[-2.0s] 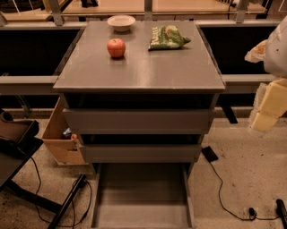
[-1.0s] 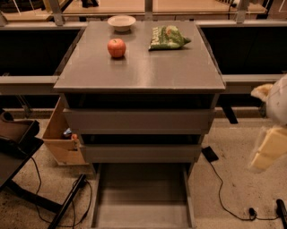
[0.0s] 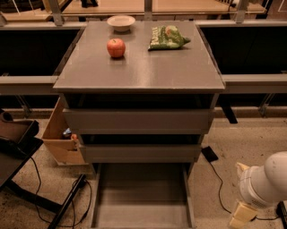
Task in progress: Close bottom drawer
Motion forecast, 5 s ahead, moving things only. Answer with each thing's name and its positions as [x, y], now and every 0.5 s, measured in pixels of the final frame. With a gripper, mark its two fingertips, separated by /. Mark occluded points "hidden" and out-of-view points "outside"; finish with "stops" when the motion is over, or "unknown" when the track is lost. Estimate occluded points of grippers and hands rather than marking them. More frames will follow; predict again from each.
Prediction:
robot gripper with yellow fingers: [237, 165]/[231, 226] [233, 169]/[227, 227] [218, 182]/[214, 227] [205, 205]/[204, 227] outside outside outside outside outside outside outside

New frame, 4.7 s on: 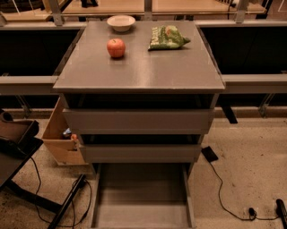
gray bottom drawer: [142, 198] [142, 195] [142, 190] [142, 186] [142, 184] [142, 182] [142, 177] [142, 172] [142, 170] [142, 168] [142, 165]
robot gripper with yellow fingers: outside outside outside [153, 224]/[152, 227] [152, 217]/[151, 220] [150, 213]/[149, 216] [148, 206]/[148, 209] [148, 200]/[147, 203] [150, 195]/[149, 198] [152, 191]/[151, 194] [153, 188]/[152, 191]

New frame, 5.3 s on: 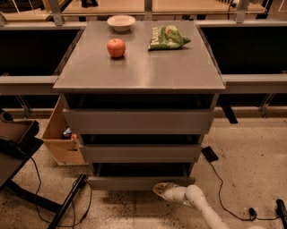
gray bottom drawer: [142, 165] [142, 163] [142, 161] [142, 161] [142, 159] stops
robot gripper with yellow fingers: [154, 187]/[153, 190] [155, 184]/[154, 187] [155, 181]/[154, 183] [155, 180]/[154, 183] [156, 178]/[154, 191] [157, 176]/[153, 197] [157, 175]/[153, 194] [158, 180]/[157, 187] [171, 179]/[171, 182] [171, 170]/[170, 172] [175, 169]/[174, 171]

